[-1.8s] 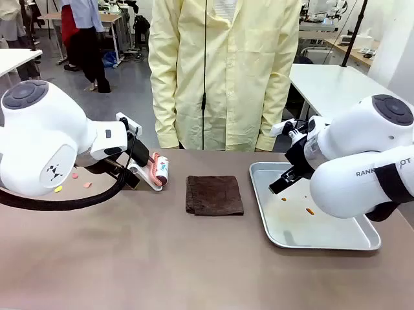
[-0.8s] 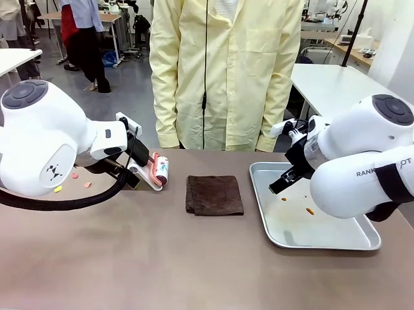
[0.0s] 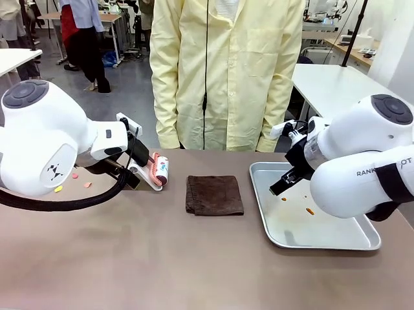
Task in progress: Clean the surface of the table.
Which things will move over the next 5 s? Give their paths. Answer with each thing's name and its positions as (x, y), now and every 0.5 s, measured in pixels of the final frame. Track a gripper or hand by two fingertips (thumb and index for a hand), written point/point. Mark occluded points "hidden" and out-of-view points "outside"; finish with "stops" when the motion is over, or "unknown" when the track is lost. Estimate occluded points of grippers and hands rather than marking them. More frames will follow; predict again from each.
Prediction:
robot's left gripper: (136, 187)/(113, 173) (138, 198)/(113, 192) (69, 131)/(57, 157) outside outside outside (16, 117)/(9, 150) (80, 112)/(58, 136) (114, 132)/(92, 152) (115, 135)/(92, 154) (117, 135)/(94, 154)
robot's right gripper: (292, 175)/(271, 190) (310, 193)/(287, 197) (354, 172)/(347, 145) outside outside outside (393, 163)/(394, 132) (298, 159)/(276, 141) (252, 198)/(225, 184) (254, 190)/(228, 175) (253, 190)/(226, 179)

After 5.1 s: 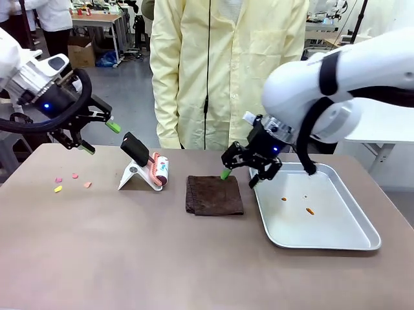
pink lint roller with black handle: (148, 161) (148, 161) (148, 161) (148, 161) (148, 161) (148, 161) (149, 161) (148, 158) (141, 144) (85, 140) (20, 145)
brown cloth: (214, 196) (214, 196) (214, 196) (214, 196) (214, 196) (213, 196) (213, 196) (214, 194) (222, 184) (255, 171) (328, 157)
robot's left gripper: (120, 133)/(97, 152) (139, 139)/(117, 156) (145, 143)/(123, 160) (145, 144)/(123, 161) (143, 148)/(129, 159) (142, 146)/(134, 152) (141, 148)/(136, 152) (141, 146)/(136, 150) (142, 133)/(138, 138) (77, 118)/(77, 125) outside
robot's right gripper: (249, 187)/(223, 177) (237, 182)/(211, 177) (241, 190)/(214, 186) (244, 193)/(217, 189) (241, 194)/(218, 191) (236, 195)/(220, 193) (228, 194)/(225, 194) (226, 193)/(225, 192) (217, 170)/(216, 169) (252, 156)/(252, 154) (341, 134)/(342, 132)

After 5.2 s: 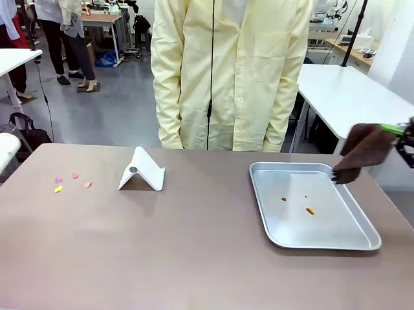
brown cloth: (364, 151) (388, 165) (386, 176) (387, 175) (387, 175) (387, 175) (386, 176) (382, 178) (346, 181) (335, 190) (326, 199)
human hand: outside outside outside outside outside outside (281, 126)/(301, 142) (280, 126)/(301, 141) (276, 126)/(296, 140) (273, 126)/(293, 141) (269, 126)/(287, 141)
robot's right gripper: (376, 131)/(377, 128) (403, 157)/(404, 155) (402, 160)/(403, 158) (402, 159)/(404, 158) (402, 159)/(404, 158) (402, 159)/(404, 158) (402, 159)/(404, 158) (396, 161)/(398, 159) (350, 166)/(350, 165) (339, 176)/(338, 176) (324, 193)/(323, 193)

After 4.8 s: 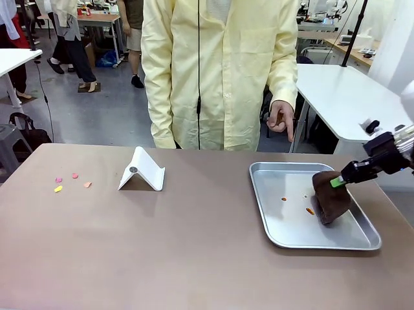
brown cloth: (332, 196) (318, 204) (309, 206) (302, 206) (296, 204) (298, 200) (305, 195) (312, 189) (343, 184) (381, 180) (401, 178)
robot's right gripper: (332, 186)/(331, 186) (311, 203)/(310, 202) (298, 204)/(297, 204) (277, 205)/(277, 205) (279, 203)/(278, 203) (290, 195)/(289, 195) (314, 191)/(313, 190) (314, 175)/(313, 175) (333, 162)/(333, 160) (400, 154)/(402, 152) outside

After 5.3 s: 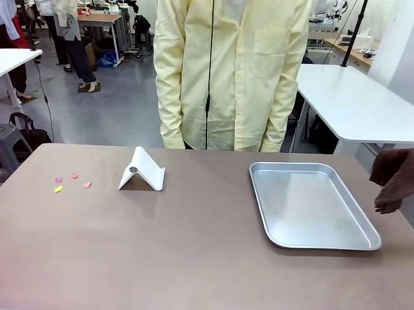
pink lint roller with black handle: hidden hidden hidden hidden hidden (10, 167) (19, 174) (27, 179) (39, 175) (58, 170) (63, 158)
magenta paper scrap: (59, 180) (59, 180) (59, 180) (59, 180) (59, 180) (59, 180) (59, 180) (59, 180) hidden hidden (88, 152)
robot's left gripper: outside outside outside outside outside outside outside (0, 174)/outside (15, 170)/(12, 176) (48, 164)/(45, 170) (58, 161)/(55, 166)

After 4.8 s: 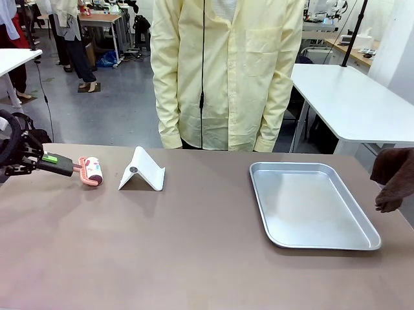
pink lint roller with black handle: (70, 168) (53, 144) (21, 154) (1, 166) (1, 166) (1, 166) (1, 165) (19, 157) (90, 138) (138, 152) (153, 164)
brown cloth: (397, 179) (397, 179) (397, 179) (397, 179) (397, 179) (397, 179) (395, 176) (362, 161) (267, 152) (234, 187) (224, 202)
yellow paper scrap: hidden (91, 143) hidden hidden hidden hidden hidden (35, 175) (127, 157) hidden hidden
magenta paper scrap: (87, 163) (90, 135) (40, 152) (2, 168) (2, 168) (2, 168) (6, 166) (45, 154) (133, 141) hidden hidden
coral red paper scrap: hidden (74, 125) (33, 142) (2, 156) (2, 155) (2, 155) (7, 154) (47, 147) (139, 137) (163, 152) (171, 167)
robot's left gripper: (56, 162)/(53, 168) (44, 143)/(44, 150) outside outside outside outside outside outside (75, 123)/(73, 131) (133, 135)/(128, 139) (146, 149)/(140, 152)
robot's right gripper: outside outside outside outside outside outside outside (377, 132)/(378, 130) (266, 127)/(266, 125) (229, 169)/(228, 168) (228, 181)/(227, 180)

